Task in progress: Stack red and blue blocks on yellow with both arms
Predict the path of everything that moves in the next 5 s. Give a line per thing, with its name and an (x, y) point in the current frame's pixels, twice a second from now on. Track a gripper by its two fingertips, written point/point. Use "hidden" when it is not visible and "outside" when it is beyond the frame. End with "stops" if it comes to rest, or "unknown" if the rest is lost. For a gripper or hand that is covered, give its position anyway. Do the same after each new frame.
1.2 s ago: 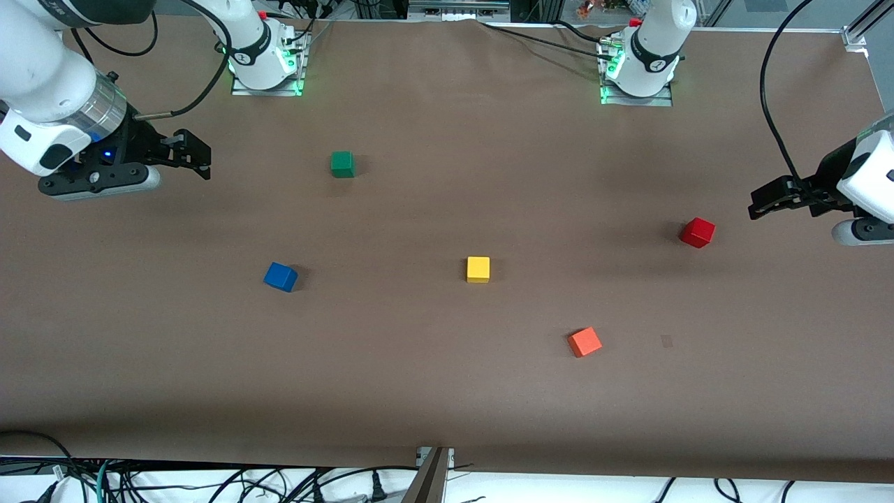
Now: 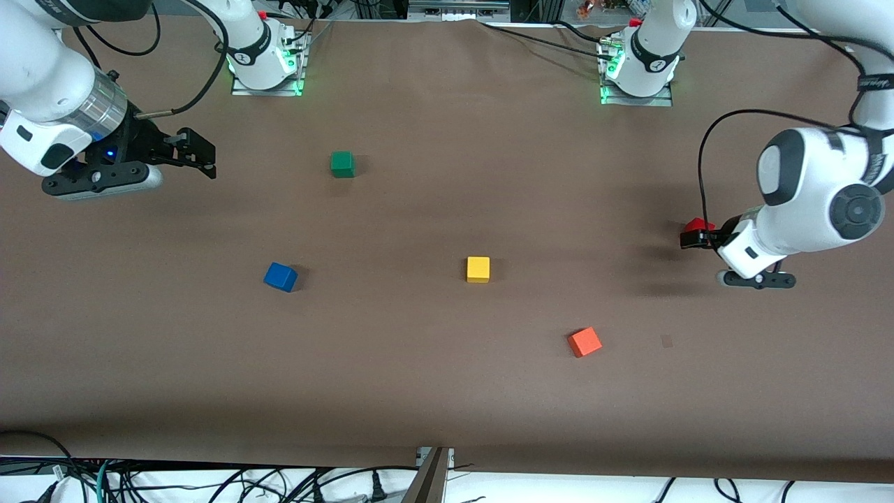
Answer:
red block: (697, 232) (697, 232) (694, 235) (690, 233) (689, 250) (586, 253) (520, 251) (481, 254) (479, 257) hidden hidden
blue block: (281, 277) (281, 277) (281, 277) (281, 277) (281, 277) (281, 277) (281, 277) (281, 277) (283, 276) (303, 268) (369, 252)
robot's left gripper: (683, 244)/(724, 246) (679, 242)/(717, 254) (682, 236)/(717, 250) (681, 227)/(704, 238) (683, 244)/(704, 253) (574, 250)/(597, 255) (492, 248)/(514, 247) (462, 249)/(484, 248) (464, 258)/(486, 257) (463, 261)/(489, 259) (495, 277)/(536, 274)
robot's right gripper: (158, 184)/(212, 175) (155, 189)/(209, 181) (135, 206)/(189, 201) (171, 228)/(221, 223) (248, 295)/(287, 299) (269, 289)/(304, 296) (261, 282)/(296, 290) (262, 274)/(295, 283) (267, 277)/(288, 280) (289, 271)/(314, 267) (339, 261)/(364, 255)

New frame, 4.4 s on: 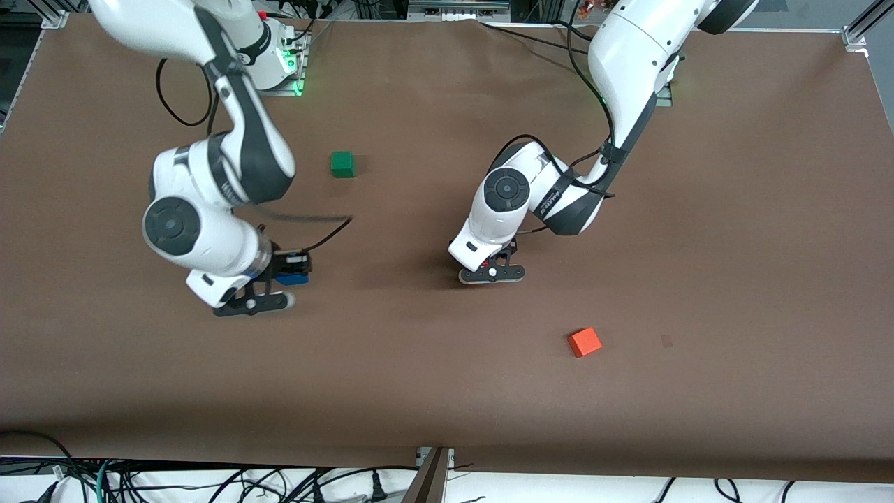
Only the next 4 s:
blue block: (292, 271) (359, 255) (426, 238) (465, 229) hidden hidden hidden hidden (476, 245)
robot's left gripper: (464, 260)/(487, 259) (480, 275)/(521, 271) (621, 281)/(671, 279) (763, 236)/(820, 234) (750, 210)/(806, 208) stops
robot's right gripper: (280, 274)/(305, 271) (332, 261)/(357, 255) (405, 242)/(430, 238) (460, 232)/(483, 228) (467, 240)/(491, 235) (466, 251)/(489, 247) (465, 252)/(489, 247) (455, 251)/(495, 244) (403, 244)/(450, 241)

